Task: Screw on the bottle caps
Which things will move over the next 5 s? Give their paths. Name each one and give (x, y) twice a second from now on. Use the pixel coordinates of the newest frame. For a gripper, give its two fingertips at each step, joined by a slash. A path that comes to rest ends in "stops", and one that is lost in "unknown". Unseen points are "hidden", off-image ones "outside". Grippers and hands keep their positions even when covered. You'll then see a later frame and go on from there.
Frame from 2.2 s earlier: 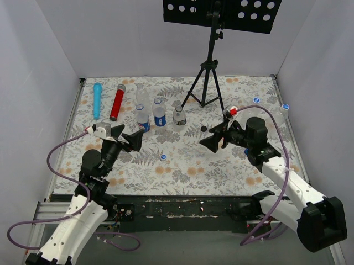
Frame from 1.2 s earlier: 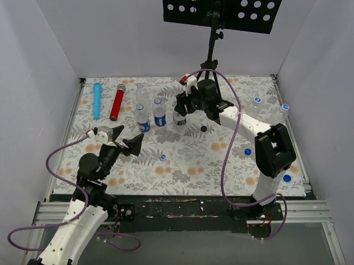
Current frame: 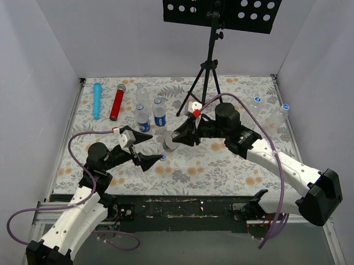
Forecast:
small clear bottle with dark label: (170, 143) (165, 152) (160, 154) (157, 147) (147, 137) (146, 135) (148, 137) (156, 147) (158, 148) stops
black bottle cap: hidden hidden hidden hidden (204, 129) (204, 129) (207, 136) (202, 159) stops
robot's left gripper: (152, 136)/(162, 155) (159, 142)/(164, 162) (161, 146)/(164, 163) (158, 144)/(163, 155) (147, 135)/(155, 143) (145, 134)/(153, 141) (147, 135)/(155, 143) (157, 145)/(162, 156) stops
robot's right gripper: (173, 138)/(174, 132) (167, 148)/(167, 142) (162, 151)/(162, 145) (165, 148)/(167, 134) (193, 122)/(204, 116) (201, 127)/(209, 124) (203, 132)/(208, 131) (199, 160)/(203, 157) stops

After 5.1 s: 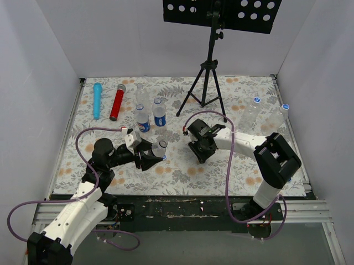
small clear bottle with dark label: (158, 149) (159, 155) (160, 156) (160, 157) (161, 158) (161, 159) (162, 161) (164, 164) (164, 161) (165, 160) (164, 157)
black bottle cap: (202, 161) (196, 157) (185, 148) (175, 151) (167, 154) (168, 155) (170, 157) (171, 159) (172, 157) (173, 156) (175, 153)
robot's left gripper: (158, 147)/(162, 158) (160, 152)/(163, 163) (161, 153)/(163, 165) (162, 154)/(164, 166) (162, 155)/(164, 167) (163, 157)/(164, 169) (165, 160)/(165, 171) (167, 165)/(166, 175) (163, 159)/(165, 170) (165, 159)/(166, 170) (164, 155)/(167, 166)
robot's right gripper: (201, 161)/(205, 158) (195, 157)/(198, 154) (186, 150)/(187, 145) (176, 152)/(176, 147) (172, 154)/(172, 149) (172, 156)/(171, 150) (174, 158)/(173, 152) (175, 160)/(174, 155) (176, 160)/(175, 154) (177, 159)/(176, 153) (178, 153)/(178, 148)

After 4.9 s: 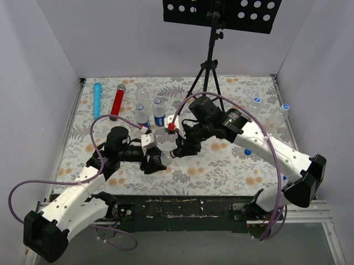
small clear bottle with dark label: (165, 158) (159, 146) (148, 134) (142, 129) (142, 129) (143, 131) (157, 145) (166, 157) (166, 157) (163, 150) (156, 139)
black bottle cap: (173, 154) (183, 149) (197, 154) (205, 161) (205, 160) (204, 159) (194, 152) (185, 149) (183, 150) (190, 145) (191, 139)
robot's left gripper: (165, 156)/(167, 167) (160, 148)/(165, 158) (138, 132)/(149, 138) (134, 130)/(145, 135) (134, 130)/(145, 135) (135, 130)/(146, 136) (153, 142)/(160, 151) (164, 157)/(167, 168) (166, 159)/(168, 170) (160, 148)/(165, 158) (150, 136)/(159, 144)
robot's right gripper: (178, 155)/(177, 149) (183, 149)/(184, 144) (199, 158)/(202, 154) (203, 162)/(208, 157) (200, 161)/(206, 155) (202, 160)/(205, 156) (193, 152)/(196, 148) (182, 148)/(182, 144) (177, 152)/(177, 150) (191, 146)/(193, 142) (203, 134)/(208, 131)

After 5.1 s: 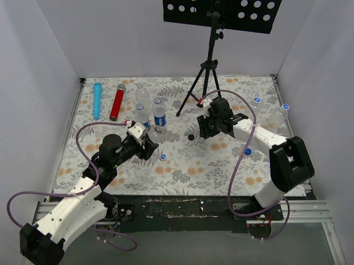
small clear bottle with dark label: (154, 136) (154, 136) (154, 136) (154, 136) (154, 136) (154, 136) (154, 136) (154, 136) (154, 136) (154, 136) (158, 143)
black bottle cap: (191, 137) (192, 139) (192, 139) (195, 142) (200, 146) (203, 149) (203, 149) (203, 149) (203, 149) (203, 149) (196, 150)
robot's left gripper: (149, 136)/(158, 144) (148, 136)/(157, 144) (148, 136)/(157, 144) (148, 136)/(157, 144) (148, 136)/(158, 144) (149, 136)/(158, 144) (149, 136)/(158, 144) (149, 136)/(158, 144) (149, 136)/(158, 144) (149, 136)/(158, 144) (155, 141)/(162, 151)
robot's right gripper: (200, 135)/(206, 132) (192, 137)/(198, 133) (188, 135)/(194, 130) (190, 138)/(193, 136) (198, 146)/(201, 144) (196, 142)/(204, 136) (199, 148)/(206, 144) (200, 150)/(206, 146) (201, 150)/(206, 146) (201, 151)/(205, 148) (197, 148)/(200, 144)

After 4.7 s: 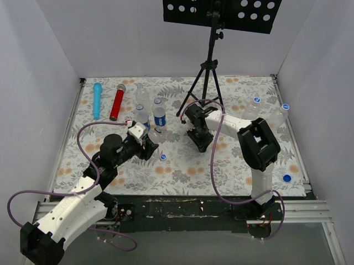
small clear bottle with dark label: (154, 136) (160, 147) (166, 158) (166, 159) (166, 160) (168, 159) (169, 154) (169, 150) (168, 148) (168, 144) (170, 140)
black bottle cap: (203, 149) (192, 150) (180, 151) (176, 154) (174, 156) (175, 155) (177, 149) (176, 145) (174, 142) (173, 139) hidden
robot's left gripper: (149, 137)/(158, 144) (160, 147)/(165, 158) (164, 155)/(167, 167) (165, 157)/(167, 169) (166, 158)/(168, 170) (170, 156)/(170, 168) (174, 152)/(173, 162) (170, 148)/(174, 160) (167, 142)/(173, 153) (166, 140)/(174, 150) (169, 135)/(177, 144)
robot's right gripper: (201, 150)/(205, 148) (190, 147)/(192, 143) (180, 154)/(180, 148) (176, 156)/(176, 151) (176, 159)/(175, 153) (177, 156)/(175, 150) (180, 151)/(178, 144) (177, 148)/(176, 143) (174, 142)/(177, 139) (172, 138)/(176, 135) (170, 134)/(179, 127)

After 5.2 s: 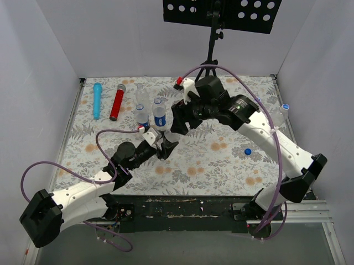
small clear bottle with dark label: (171, 137) (174, 140) (176, 148) (176, 149) (176, 150) (171, 142) (163, 138) (170, 140) (174, 150) stops
black bottle cap: hidden (178, 131) (180, 137) (180, 138) (179, 139) (173, 133) hidden (173, 129) (176, 138) (175, 140) (173, 139)
robot's left gripper: (169, 132)/(178, 141) (176, 137)/(181, 147) (180, 142)/(182, 154) (181, 143)/(182, 155) (180, 143)/(182, 155) (172, 137)/(177, 147) (162, 133)/(171, 141) (170, 130)/(175, 140) (179, 144)/(179, 156) (179, 146)/(178, 158) (177, 143)/(178, 154)
robot's right gripper: (172, 129)/(182, 120) (183, 126)/(187, 114) (182, 136)/(180, 122) (181, 140)/(178, 128) (179, 140)/(177, 134) (172, 133)/(173, 128) (164, 127)/(168, 123) (177, 122)/(182, 109) (179, 142)/(175, 127) (176, 147)/(172, 135) (170, 139)/(169, 135)

